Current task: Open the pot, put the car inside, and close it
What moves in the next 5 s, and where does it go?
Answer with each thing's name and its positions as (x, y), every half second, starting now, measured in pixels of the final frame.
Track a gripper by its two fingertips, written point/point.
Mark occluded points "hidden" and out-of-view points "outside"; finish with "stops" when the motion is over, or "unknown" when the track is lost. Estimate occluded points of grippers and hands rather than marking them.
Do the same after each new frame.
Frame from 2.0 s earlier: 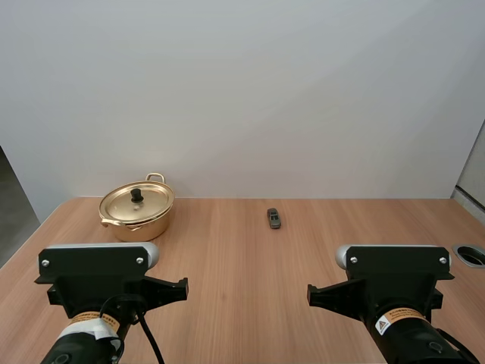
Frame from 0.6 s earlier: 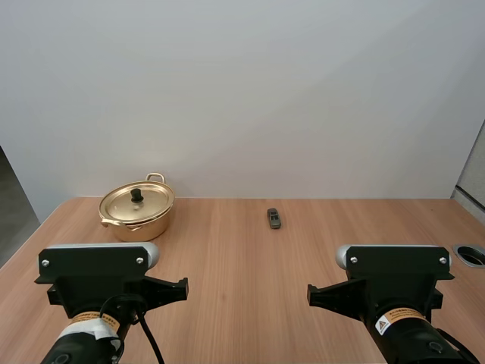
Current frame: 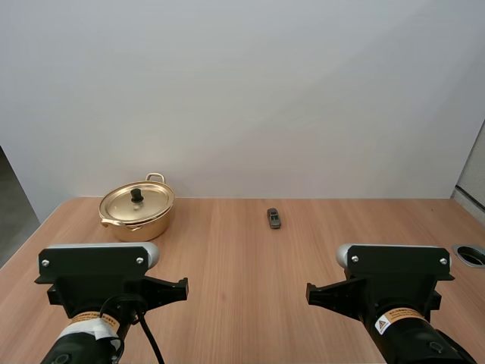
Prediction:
robot's left gripper: (141, 258)/(141, 258) (141, 254)/(141, 254) (132, 226)/(132, 226) (90, 180)/(90, 180) (74, 153)/(74, 153) (66, 116)/(66, 116) (72, 129)/(118, 135) (89, 151)/(126, 158) (114, 171)/(149, 172) (125, 188)/(158, 188) (128, 195)/(158, 196)
robot's right gripper: (353, 269)/(353, 269) (354, 269)/(354, 269) (362, 226)/(362, 226) (360, 154)/(360, 154) (349, 121)/(349, 121) (311, 123)/(311, 123) (272, 137)/(306, 135) (265, 139)/(299, 139) (264, 146)/(297, 146) (276, 157)/(310, 153) (276, 157)/(310, 153)

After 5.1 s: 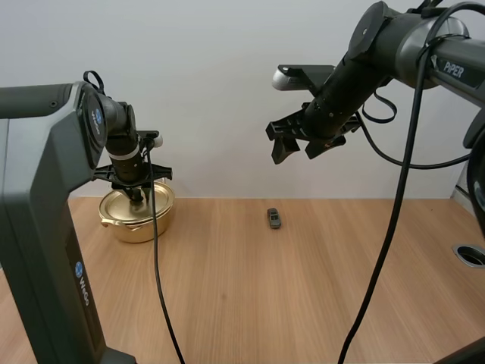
gold pot lid with black knob: (136, 202) (118, 158) (99, 113) (80, 68) (78, 65) (76, 62) (75, 63) (75, 62) (67, 51) (40, 21) (13, 42)
small dark toy car: (274, 218) (274, 218) (274, 218) (274, 218) (274, 218) (274, 218) (274, 218) (274, 218) (271, 211) (248, 184) (203, 184)
robot's left gripper: (133, 195)/(153, 195) (137, 188)/(148, 188) (116, 120)/(130, 121) (77, 48)/(98, 50) (71, 38)/(92, 40) (71, 37)/(92, 41) (71, 37)/(92, 41) (71, 37)/(93, 41) (63, 24)/(86, 28) outside outside
robot's right gripper: (276, 157)/(310, 153) (276, 157)/(310, 153) (274, 175)/(305, 172) (275, 192)/(303, 187) (264, 212)/(289, 206) (263, 218)/(288, 211) (265, 223)/(289, 215) (267, 231)/(287, 223) (269, 222)/(280, 219) (241, 184)/(252, 181) (193, 186)/(204, 181)

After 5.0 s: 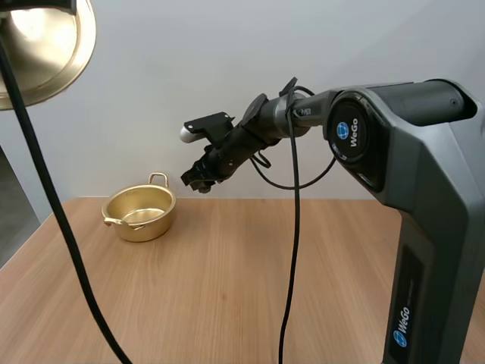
gold pot lid with black knob: (13, 42) (8, 40) (8, 41) (9, 41) (14, 41) (14, 41) (13, 41) (10, 41) (7, 41) (18, 65) (59, 132)
small dark toy car: (203, 184) (172, 185) (153, 186) (134, 198) (142, 200) (140, 205) (133, 222) hidden hidden hidden hidden
robot's left gripper: outside outside outside outside outside outside outside outside outside outside (59, 122)/(82, 127)
robot's right gripper: (193, 186)/(204, 181) (160, 185)/(171, 178) (140, 190)/(150, 183) (126, 200)/(136, 192) (133, 204)/(142, 195) (137, 203)/(147, 195) (135, 210)/(154, 195) (131, 196)/(152, 181) (139, 215)/(159, 197) (154, 150)/(157, 148) (229, 66)/(229, 66)

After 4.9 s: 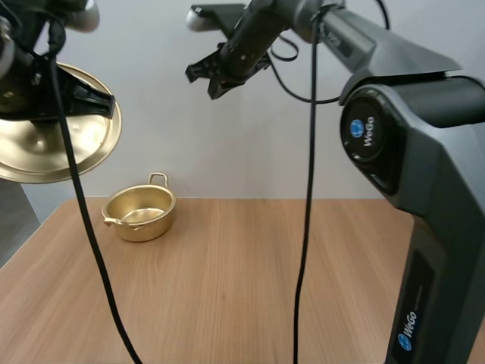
gold pot lid with black knob: (45, 122) (107, 164) (124, 171) (132, 182) (135, 188) (136, 191) (137, 197) (138, 200) (139, 201) (141, 201) (145, 200)
robot's left gripper: (34, 103)/(60, 109) (105, 148)/(122, 150) (123, 159)/(137, 162) (133, 173)/(145, 175) (135, 181)/(147, 183) (137, 186)/(149, 188) (137, 183)/(149, 185) (138, 190)/(150, 192) (139, 191)/(150, 192) (138, 189)/(164, 195) (139, 184)/(166, 196)
robot's right gripper: (215, 90)/(215, 90) (299, 4)/(299, 4) (304, 19)/(304, 19) outside outside outside outside outside outside outside outside

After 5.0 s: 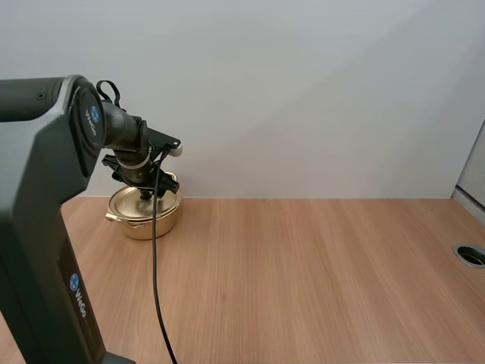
robot's left gripper: (139, 184)/(166, 196) (133, 179)/(159, 193) (131, 141)/(136, 144) (121, 84)/(121, 84) (109, 83)/(109, 83) (109, 94)/(109, 94) (119, 183)/(119, 183) (133, 259)/(133, 259) stops
robot's right gripper: outside outside outside (356, 91)/(356, 91) (336, 162)/(336, 162) (343, 233)/(343, 233) (355, 235)/(355, 235) (356, 248)/(356, 248) (349, 266)/(349, 266) (346, 269)/(346, 269) (347, 269)/(347, 269)

